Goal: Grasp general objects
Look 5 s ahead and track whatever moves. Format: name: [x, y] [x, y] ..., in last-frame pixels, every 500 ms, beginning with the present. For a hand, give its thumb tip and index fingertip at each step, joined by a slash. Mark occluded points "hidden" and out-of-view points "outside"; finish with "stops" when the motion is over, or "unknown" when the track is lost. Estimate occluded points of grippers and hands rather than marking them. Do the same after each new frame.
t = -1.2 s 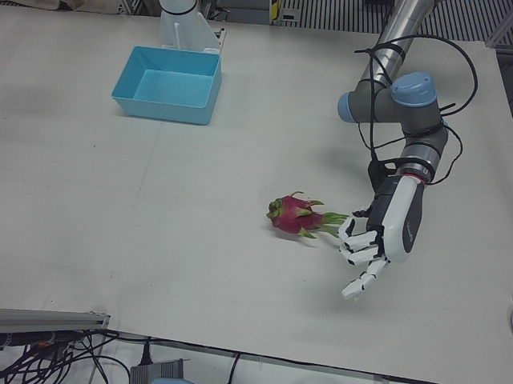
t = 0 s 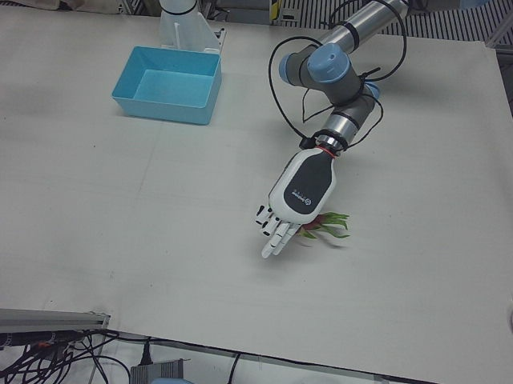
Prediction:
pink dragon fruit with green leaves: [302, 217] [302, 217] [302, 216] [301, 215] [300, 214] [294, 209] [289, 204] [282, 197] [218, 147] [163, 97] [141, 47]
white five-fingered robot hand: [297, 216]/[275, 253] [305, 221]/[284, 257] [308, 224]/[287, 259] [304, 225]/[282, 258] [300, 225]/[276, 256] [296, 219]/[275, 246] [292, 214]/[273, 235] [286, 206]/[268, 222] [219, 153]/[197, 162] [160, 102]/[135, 104] [136, 56]/[111, 51]

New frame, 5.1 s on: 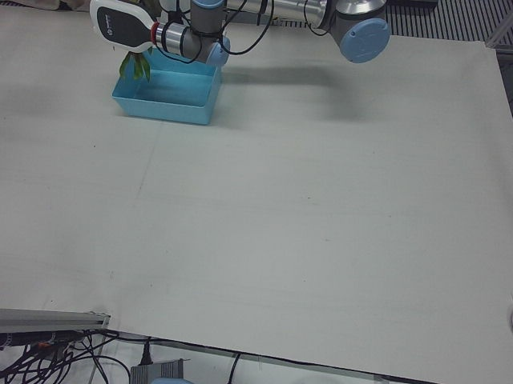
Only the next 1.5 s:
pink dragon fruit with green leaves: [137, 37] [142, 39] [146, 50] [149, 75]
white five-fingered robot hand: [131, 47]/[107, 41] [137, 50]/[98, 33] [143, 56]/[95, 34] [150, 68]/[104, 49]

